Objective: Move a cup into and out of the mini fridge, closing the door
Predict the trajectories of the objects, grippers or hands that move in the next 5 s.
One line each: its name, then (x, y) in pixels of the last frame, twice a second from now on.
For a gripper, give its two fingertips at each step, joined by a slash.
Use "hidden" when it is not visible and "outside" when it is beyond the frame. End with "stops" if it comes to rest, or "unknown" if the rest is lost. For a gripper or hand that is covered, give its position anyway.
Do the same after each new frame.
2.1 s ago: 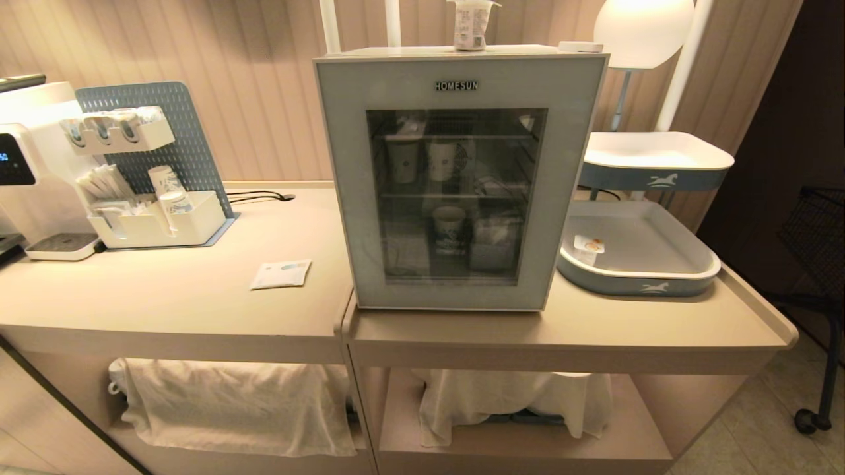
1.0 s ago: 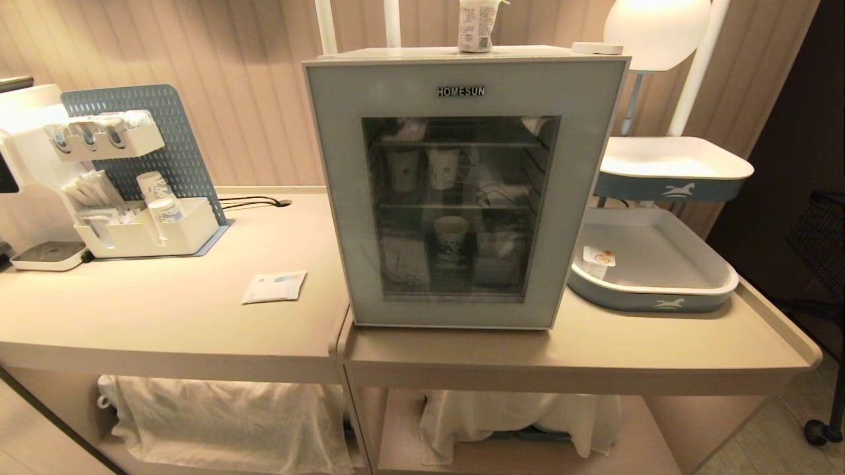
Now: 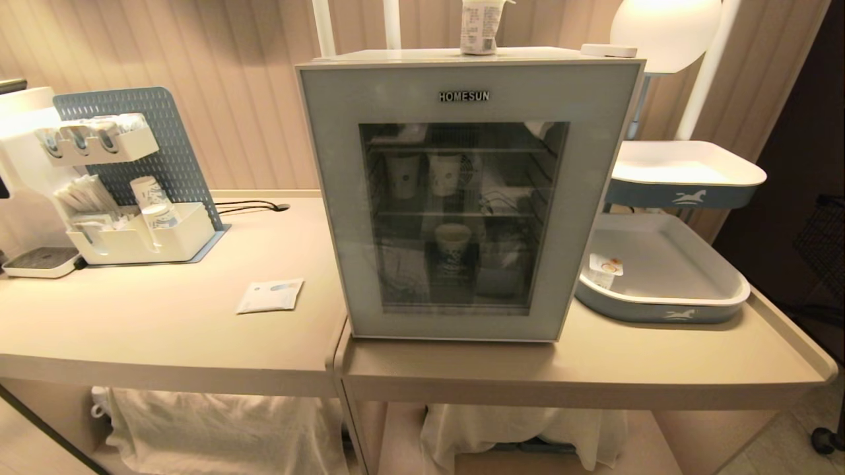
robot's left gripper: outside (160, 204)/(198, 183) (247, 210)/(241, 206) (255, 208)/(226, 211) (291, 229)/(280, 241) (327, 240)/(335, 254) (335, 210)/(347, 215) (322, 224)/(320, 231) (324, 225)/(320, 232) (346, 238)/(343, 246) (349, 246)/(337, 255)

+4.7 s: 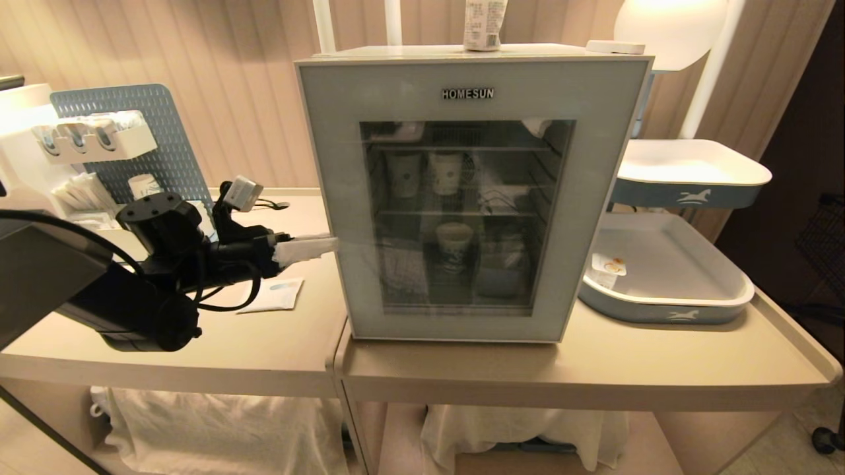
robot's left gripper: (351, 243)/(347, 251) (343, 250)/(322, 262) (302, 234)/(280, 257) (298, 236)/(287, 240) (313, 241)/(312, 241) (308, 238)/(307, 238) (308, 231)/(307, 231) (310, 223)/(309, 223) (309, 230)/(309, 230) (328, 246)/(327, 246) (332, 249)/(331, 249)

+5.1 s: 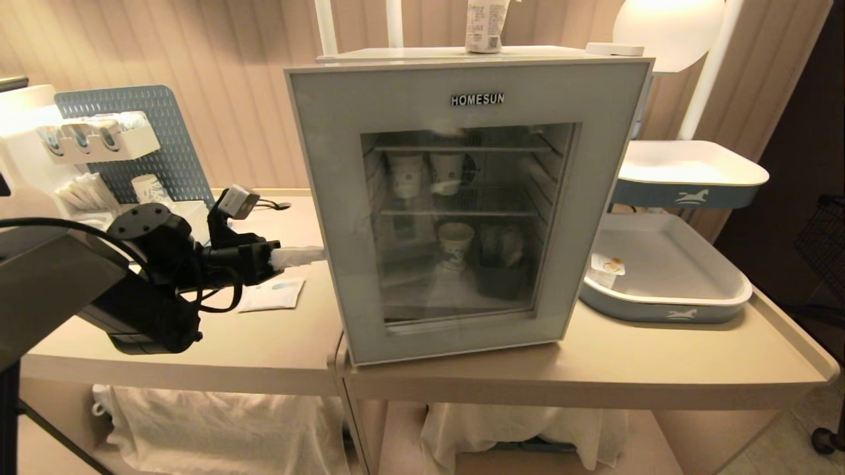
glass-panelled mini fridge door: (466, 212) (471, 227) (475, 240) (479, 247) (482, 249) (492, 257) (502, 265) (545, 273) (653, 279) (731, 285) (743, 290)
robot's left gripper: (334, 252)/(334, 253) (328, 274)/(327, 275) (329, 311)/(327, 313) (381, 395)/(378, 399) (247, 238)/(246, 238) (295, 248)/(296, 247) (352, 286)/(354, 286) (397, 338)/(397, 339) (520, 385)/(521, 387) (212, 92)/(214, 90) outside

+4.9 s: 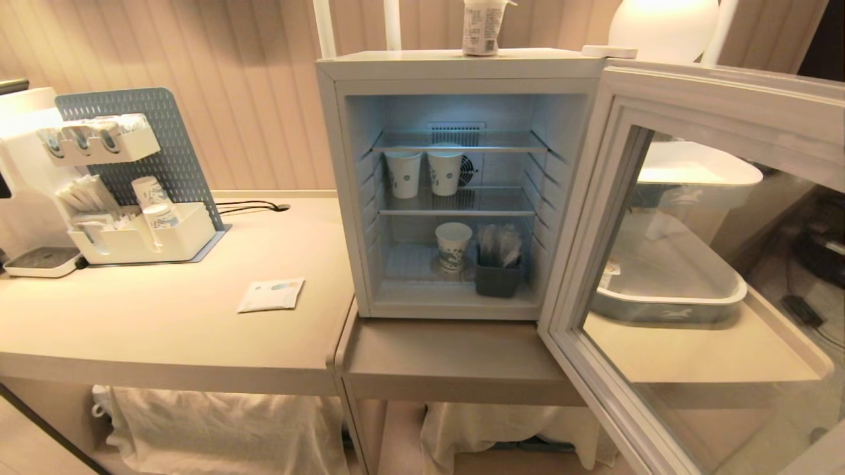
glass-panelled mini fridge door: (743, 290) (743, 290) (743, 290) (743, 290) (743, 290) (728, 278) (702, 256) (676, 235) (702, 228) (737, 227) (768, 227)
sealed white yogurt cup: (483, 26) (483, 26) (483, 26) (483, 26) (483, 26) (480, 27) (474, 28) (469, 29) (499, 26) (543, 24) (591, 24)

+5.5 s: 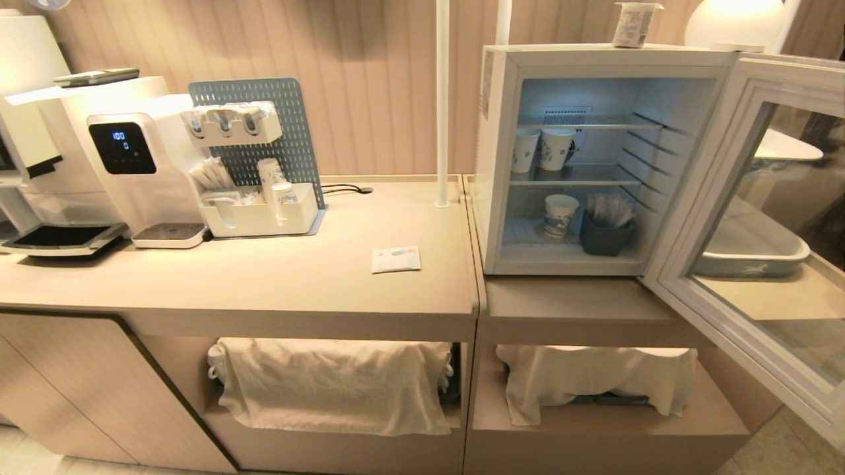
glass-panelled mini fridge door: (797, 227) (833, 258) (842, 284) stops
sealed white yogurt cup: (635, 24) (673, 22) (714, 24) (714, 24) (714, 24) (714, 24) (714, 24) (714, 24) (711, 24) (725, 22) (783, 17)
robot's right gripper: outside outside outside outside outside (811, 91)/outside (730, 41)/(794, 45) (695, 24)/(765, 29) (670, 33)/(739, 35) (682, 41)/(718, 42) (745, 23)/(771, 25)

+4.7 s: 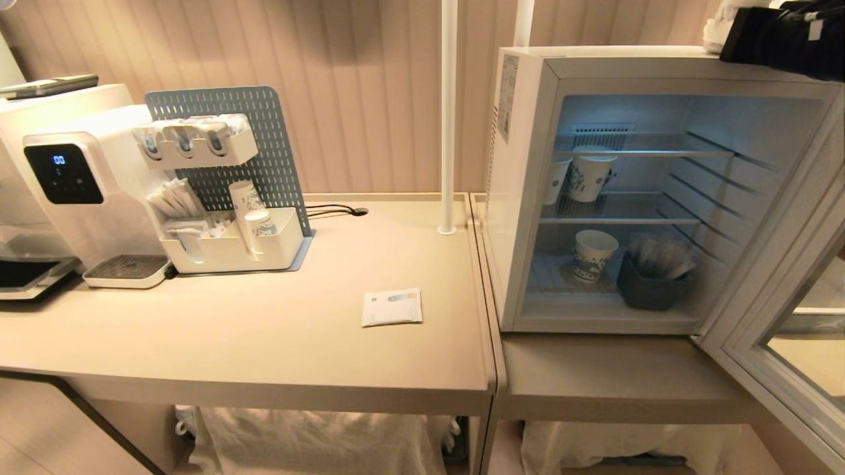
sealed white yogurt cup: (733, 21) (821, 13) hidden (816, 367) (725, 332) (677, 283) (675, 271) (619, 300) (578, 289) (561, 279) (557, 274)
robot's right gripper: (703, 36)/(725, 37) (806, 11)/(834, 14) outside (781, 374)/(804, 368) (684, 336)/(705, 334) (644, 272)/(665, 274) (648, 272)/(669, 274) (596, 306)/(615, 305) (554, 293)/(571, 291) (547, 278)/(564, 278) (543, 272)/(559, 271)

